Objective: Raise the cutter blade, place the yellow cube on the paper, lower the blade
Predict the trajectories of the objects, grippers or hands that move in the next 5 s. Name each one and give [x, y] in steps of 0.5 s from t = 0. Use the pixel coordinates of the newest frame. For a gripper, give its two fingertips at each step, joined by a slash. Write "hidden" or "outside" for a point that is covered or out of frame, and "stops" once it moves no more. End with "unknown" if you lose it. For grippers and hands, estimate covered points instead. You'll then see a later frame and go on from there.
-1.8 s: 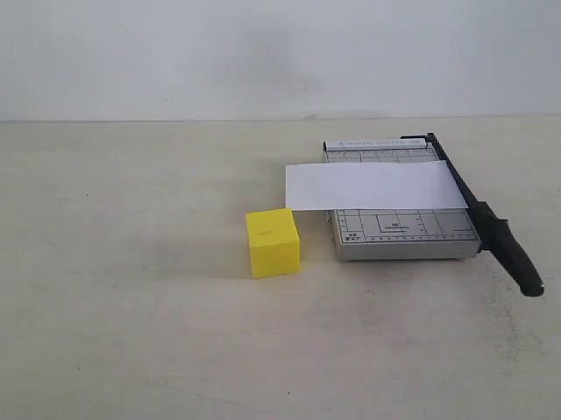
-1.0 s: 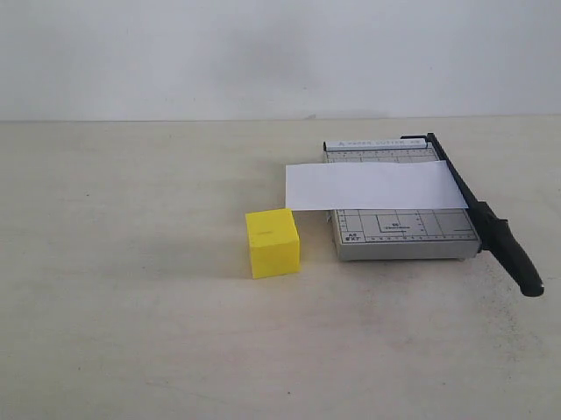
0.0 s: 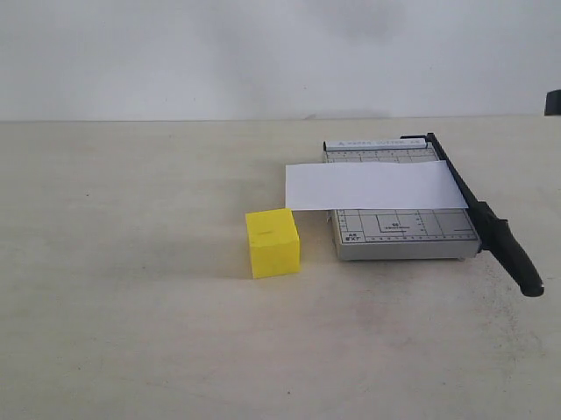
black cutter blade arm: [487, 219] [487, 219] [487, 219] [487, 219] [487, 219] [496, 182] [499, 168] [500, 161] stops
robot's right gripper: outside [513, 184]/[558, 177] [498, 203]/outside [478, 256]/[545, 248] [508, 261]/[527, 261] [533, 191]/[554, 191] [546, 164]/outside [549, 149]/outside [540, 149]/outside outside outside

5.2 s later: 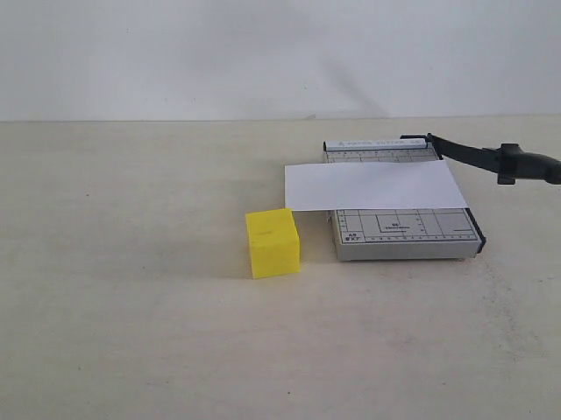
white paper strip: [373, 186] [373, 186] [373, 186] [373, 186] [373, 186] [373, 186] [373, 186] [387, 189] [397, 188] stops
robot's left gripper: outside outside outside [118, 51]/[122, 51] [370, 125]/[374, 126] [395, 124]/[399, 123] [409, 177]/[412, 177] [419, 194]/[422, 195] [436, 195]/[440, 196] [447, 158]/[450, 159] [312, 176]/[316, 176]

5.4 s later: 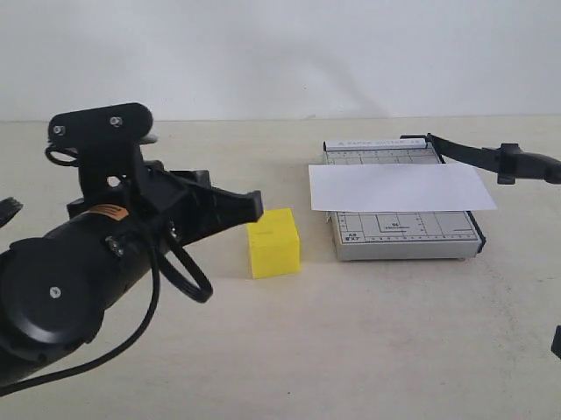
yellow cube: [273, 242] [273, 242] [273, 242] hidden hidden hidden [413, 150] [409, 149] [405, 147] [399, 169] [399, 176]
robot's left gripper: [225, 175]/[229, 175] [214, 185]/[303, 189] [261, 216]/[343, 218] [262, 231]/[337, 232] [266, 219]/[317, 225] [254, 174]/[306, 186] [416, 129]/[464, 164] [441, 99]/[479, 134] [420, 102]/[462, 129] [404, 133]/[446, 157] [405, 139]/[445, 165]

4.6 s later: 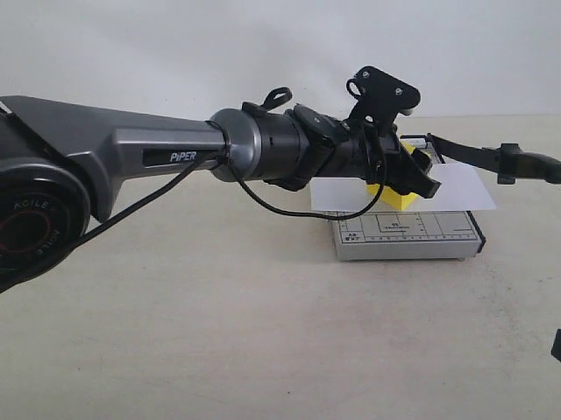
robot's left gripper: [405, 139]/[446, 164] [402, 137]/[448, 167] [398, 126]/[460, 165] [499, 149]/[512, 158] [534, 175]/[538, 177] [373, 179]/[377, 180] [160, 191]/[163, 190] [60, 109]/[64, 111] outside outside outside

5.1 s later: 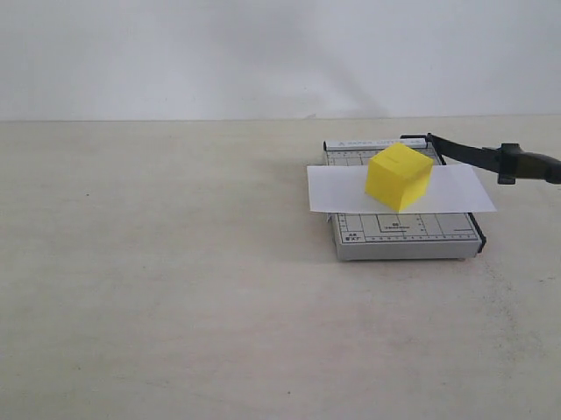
black cutter blade arm: [500, 160] [500, 160] [500, 160] [500, 160] [498, 169] [489, 209] [486, 220] stops
robot's right gripper: outside outside outside [537, 175]/outside [537, 191]/[558, 189] [515, 265]/[535, 264] [506, 280]/[525, 280] [488, 279]/[532, 279] outside outside outside

